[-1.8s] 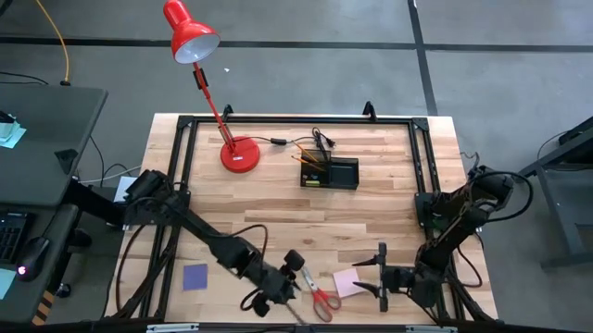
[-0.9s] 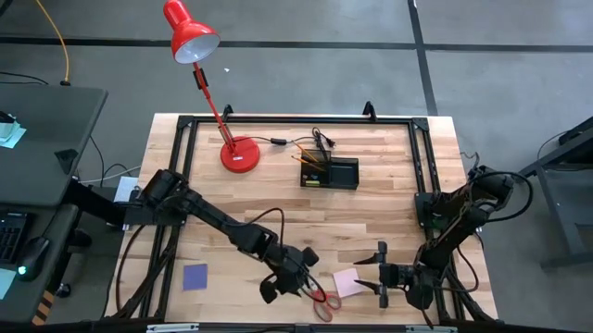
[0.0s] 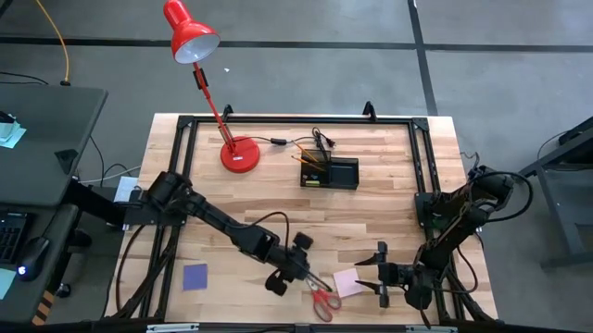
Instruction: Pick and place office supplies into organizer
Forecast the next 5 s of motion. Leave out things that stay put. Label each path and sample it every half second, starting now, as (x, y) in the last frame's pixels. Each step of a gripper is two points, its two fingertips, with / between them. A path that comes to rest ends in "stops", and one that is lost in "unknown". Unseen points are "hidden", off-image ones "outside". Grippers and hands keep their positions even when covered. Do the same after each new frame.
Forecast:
red-handled scissors: (320, 293) (320, 293) (320, 293) (320, 293) (321, 292) (328, 284) (332, 274) (332, 273) stops
robot's left gripper: (310, 268)/(305, 275) (289, 256)/(287, 266) (264, 245)/(266, 254) (264, 247)/(266, 257) (265, 251)/(266, 260) (265, 251)/(266, 260) (265, 251)/(266, 260) (265, 252)/(266, 262) (265, 254)/(266, 264) stops
robot's right gripper: (354, 281)/(354, 266) (355, 281)/(355, 266) (341, 281)/(341, 267) (322, 312)/(323, 296) (322, 323)/(325, 308) (323, 309)/(328, 295) (317, 289)/(321, 276) (327, 307)/(323, 292) (326, 297)/(319, 284) (325, 289)/(318, 276) (322, 282)/(315, 270)

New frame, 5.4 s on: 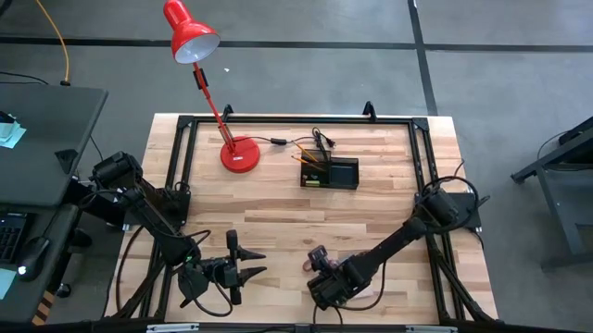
red-handled scissors: (329, 265) (328, 265) (328, 265) (330, 265) (330, 265) (330, 265) (328, 263) (326, 249) (325, 232) (324, 214) (328, 193)
robot's right gripper: (320, 278)/(314, 266) (320, 278)/(314, 265) (316, 274)/(314, 269) (317, 276)/(314, 268) (316, 272)/(314, 266) (317, 273)/(314, 264) (315, 269)/(313, 263) (308, 252)/(308, 252) (309, 233)/(309, 233) (311, 213)/(311, 213) (327, 199)/(327, 199)

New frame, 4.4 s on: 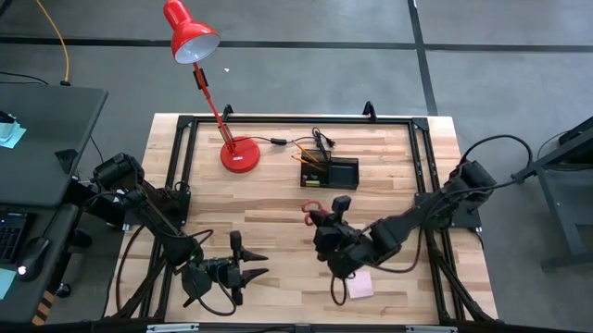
red-handled scissors: (323, 218) (327, 197) (328, 166) (322, 141) (313, 143) (308, 145) (307, 153) stops
robot's right gripper: (310, 213)/(310, 213) (321, 208)/(321, 208) (326, 163)/(326, 163) (323, 133)/(323, 133) (305, 135)/(305, 135) (305, 138)/(306, 137) (301, 147)/(306, 138) (295, 166)/(298, 155) (296, 219)/(297, 207) (304, 241)/(304, 230) (320, 268)/(320, 256)

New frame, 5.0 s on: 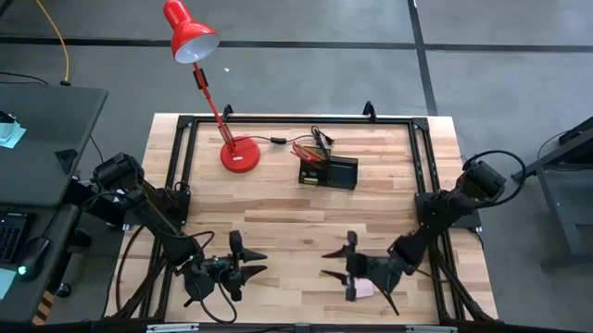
pink sticky note pad: (359, 284) (359, 284) (359, 284) (359, 284) (359, 284) (359, 284) (353, 286) (346, 292) (344, 292) (343, 290) (340, 276)
robot's left gripper: (267, 257)/(267, 266) (273, 263)/(271, 271) (279, 259)/(276, 268) (284, 260)/(281, 268) (287, 268)/(284, 276) stops
robot's right gripper: (320, 268)/(320, 256) (332, 282)/(333, 270) (345, 287)/(348, 277) (359, 284)/(366, 279) (369, 276)/(378, 273) (366, 285)/(374, 281) (355, 283)/(362, 279) (350, 285)/(350, 285) (353, 270)/(353, 270) (347, 287)/(347, 287) (346, 270)/(346, 269)

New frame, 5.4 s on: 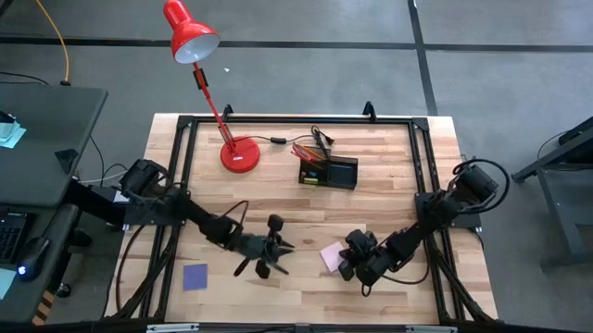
pink sticky note pad: (335, 256) (336, 256) (336, 256) (336, 256) (336, 256) (337, 257) (337, 256) (334, 255) (342, 229) (349, 187) (347, 170)
robot's left gripper: (293, 249)/(292, 253) (306, 251)/(306, 251) (315, 257)/(315, 257) (319, 255)/(319, 255) (322, 258)/(322, 258) (322, 258)/(322, 258) (321, 258)/(321, 258) (321, 257)/(321, 257) (317, 248)/(317, 249) stops
robot's right gripper: (339, 254)/(339, 254) (342, 252)/(342, 252) (362, 259)/(363, 257) (361, 259)/(366, 253) (356, 254)/(362, 249) (347, 253)/(352, 247) (339, 257)/(344, 252) (339, 255)/(339, 255) (343, 235)/(343, 235) (355, 184)/(355, 184) (350, 161)/(350, 161)

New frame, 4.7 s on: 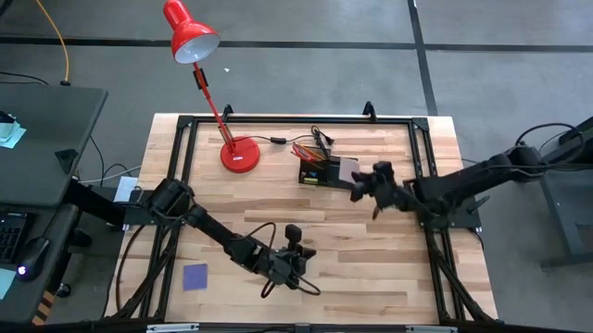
robot's left gripper: (316, 251)/(316, 252) (316, 252)/(316, 253) (315, 252)/(315, 253) (316, 256)/(316, 256) (317, 258)/(316, 258) (312, 255)/(312, 256) (310, 265)/(310, 266) (279, 258)/(279, 259) (258, 254)/(258, 254) (254, 248)/(254, 248) (234, 249)/(234, 249)
robot's right gripper: (351, 172)/(351, 172) (349, 163)/(349, 163) (339, 170)/(339, 170) (333, 170)/(341, 168) (345, 160)/(356, 156) (347, 177)/(356, 169) (342, 223)/(347, 212) (347, 226)/(353, 215) (347, 225)/(352, 214) (343, 216)/(350, 206) (341, 216)/(347, 206)

